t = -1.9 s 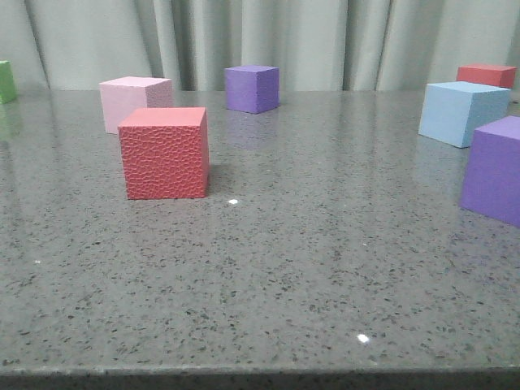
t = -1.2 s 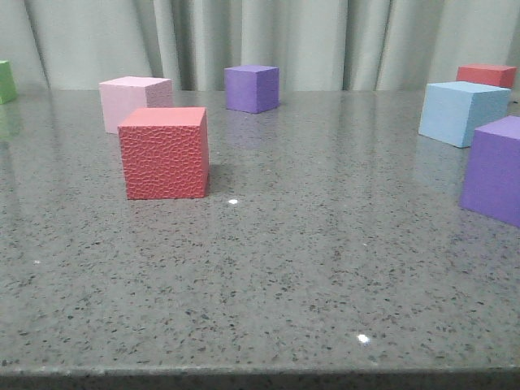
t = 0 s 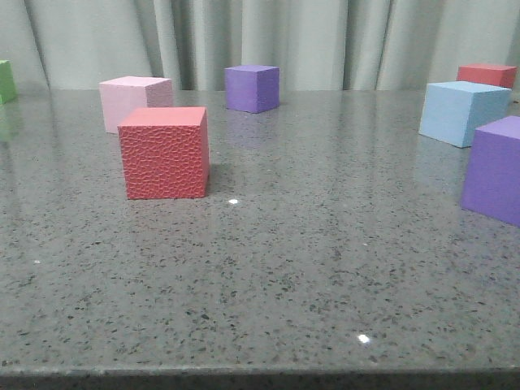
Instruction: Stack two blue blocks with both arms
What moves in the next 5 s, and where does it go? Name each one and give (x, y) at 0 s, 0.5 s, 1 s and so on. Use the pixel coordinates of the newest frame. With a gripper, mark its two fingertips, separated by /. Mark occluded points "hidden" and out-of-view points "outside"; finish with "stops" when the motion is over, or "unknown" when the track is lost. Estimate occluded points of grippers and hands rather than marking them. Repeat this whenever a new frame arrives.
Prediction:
light blue textured block: (464, 114) (464, 114) (464, 114) (464, 114) (464, 114) (464, 114) (462, 113) (423, 102) (331, 80) (255, 70) (245, 105)
robot's right gripper: outside outside outside outside (461, 27)/(514, 27) (441, 90)/(488, 89) (442, 101)/(480, 100) (424, 71)/(467, 76) (294, 15)/(342, 24) (219, 53)/(264, 63) (217, 91)/(260, 99)

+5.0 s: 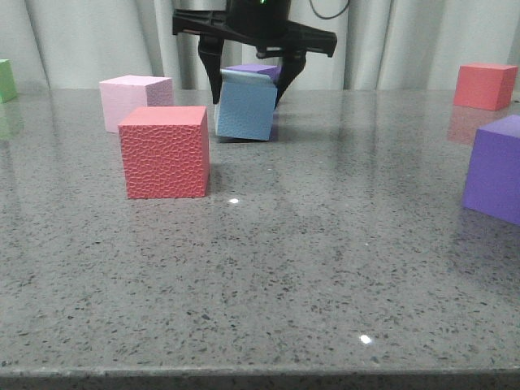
light blue textured block: (245, 105) (240, 108) (232, 113) stops
robot's right gripper: (217, 91)/(260, 99) (208, 91)/(253, 102) (201, 49)/(249, 63) outside outside outside outside outside outside outside outside

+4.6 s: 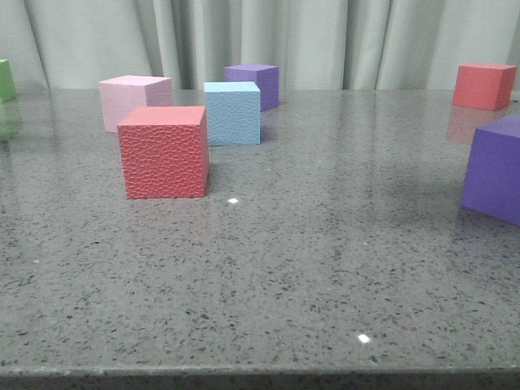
light blue smooth block: hidden hidden (180, 11) (212, 36) (222, 52) (226, 58) stops
robot's left gripper: outside outside outside outside (204, 16)/outside (201, 4)/outside outside outside outside outside outside

